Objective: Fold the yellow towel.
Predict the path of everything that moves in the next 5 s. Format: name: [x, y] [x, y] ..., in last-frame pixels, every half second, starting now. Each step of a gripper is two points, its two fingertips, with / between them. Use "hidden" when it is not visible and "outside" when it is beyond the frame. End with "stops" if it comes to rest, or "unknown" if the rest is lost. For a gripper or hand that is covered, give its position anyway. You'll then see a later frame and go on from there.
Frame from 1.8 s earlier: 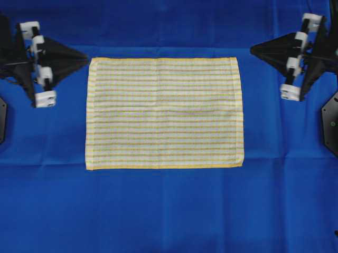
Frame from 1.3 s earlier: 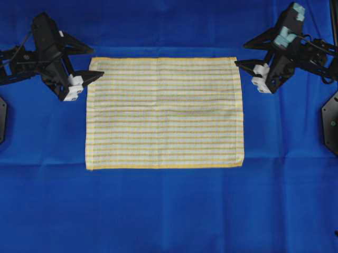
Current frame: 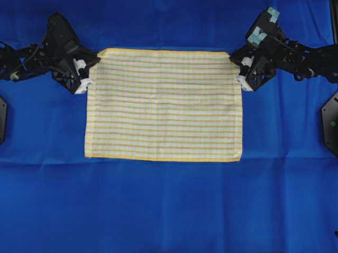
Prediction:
yellow checked towel: [164, 105] [164, 111] [165, 117] [165, 123] [164, 130] stops
robot's left gripper: [98, 62]/[100, 65] [97, 60]/[99, 63] [98, 76]/[99, 79] [101, 111]/[101, 115] [99, 135]/[99, 139] [97, 143]/[97, 146] [94, 142]/[94, 148] [92, 123]/[93, 150] [101, 99]/[107, 125] [97, 106]/[101, 121] [96, 113]/[97, 116]
robot's right gripper: [233, 61]/[236, 57] [233, 52]/[236, 48] [236, 64]/[239, 60] [237, 101]/[239, 96] [237, 129]/[238, 124] [239, 141]/[240, 135] [237, 159]/[241, 131] [235, 147]/[240, 121] [231, 120]/[240, 96] [233, 117]/[241, 98] [235, 109]/[236, 105]

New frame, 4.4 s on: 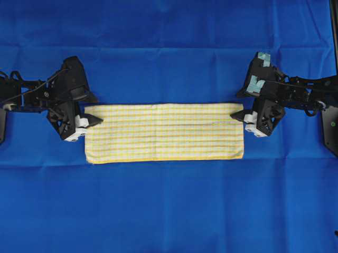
yellow checked towel: [164, 133] [163, 132] [166, 121] [177, 105] [193, 86] [206, 80] [211, 85] [211, 87] [193, 93] [176, 100] [168, 103]
robot's left gripper: [98, 102]/[104, 124] [98, 113]/[99, 115] [101, 111]/[102, 114] [116, 120]/[116, 124] [166, 144]/[166, 148] [203, 154]/[203, 157] [226, 158]/[226, 161] [225, 159]/[226, 163] [199, 170]/[199, 173] [171, 167]/[171, 170] [170, 158]/[169, 182]
robot's right gripper: [232, 118]/[242, 96] [235, 109]/[237, 105] [241, 105]/[242, 100] [237, 82]/[239, 77] [225, 34]/[228, 30] [214, 8]/[217, 4] [212, 7]/[215, 4] [210, 9]/[213, 5] [180, 23]/[182, 19] [161, 26]/[164, 21] [155, 38]/[161, 25]

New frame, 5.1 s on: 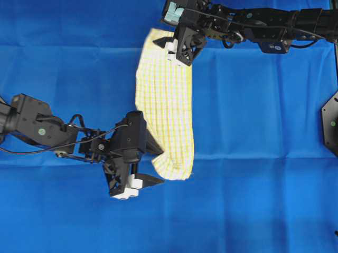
yellow checked towel: [166, 104] [164, 109] [164, 109] [164, 109] [164, 109] [164, 109] [164, 108] [164, 108] [164, 108] [164, 115] [164, 131]
robot's left gripper: [167, 154]/[167, 185] [136, 149]/[134, 179] [115, 102]/[118, 129] [117, 79]/[123, 104] [129, 39]/[143, 64] [134, 29]/[150, 49] [144, 36]/[146, 39] [143, 34]/[145, 36] [144, 29]/[146, 32] [143, 60]/[144, 63] [141, 118]/[141, 122]
robot's right gripper: [153, 44]/[164, 20] [173, 39]/[185, 14] [203, 50]/[215, 24] [199, 53]/[212, 28] [186, 45]/[203, 27] [179, 46]/[198, 31] [184, 44]/[188, 40] [183, 42]/[187, 38] [184, 36]/[188, 33] [189, 58]/[193, 54] [189, 107]/[191, 101]

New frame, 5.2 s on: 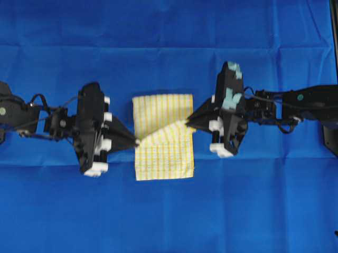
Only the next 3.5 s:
robot's left gripper: [140, 142]/[140, 146] [141, 160]/[141, 164] [140, 164]/[139, 167] [143, 153]/[140, 183] [117, 143]/[111, 177] [72, 117]/[61, 154] [54, 107]/[46, 141] [54, 106]/[46, 140]
robot's right gripper: [189, 125]/[191, 119] [188, 148]/[190, 142] [187, 157]/[188, 150] [188, 171]/[192, 142] [228, 155]/[225, 121] [275, 133]/[270, 97] [280, 128]/[278, 94] [279, 128]/[277, 95]

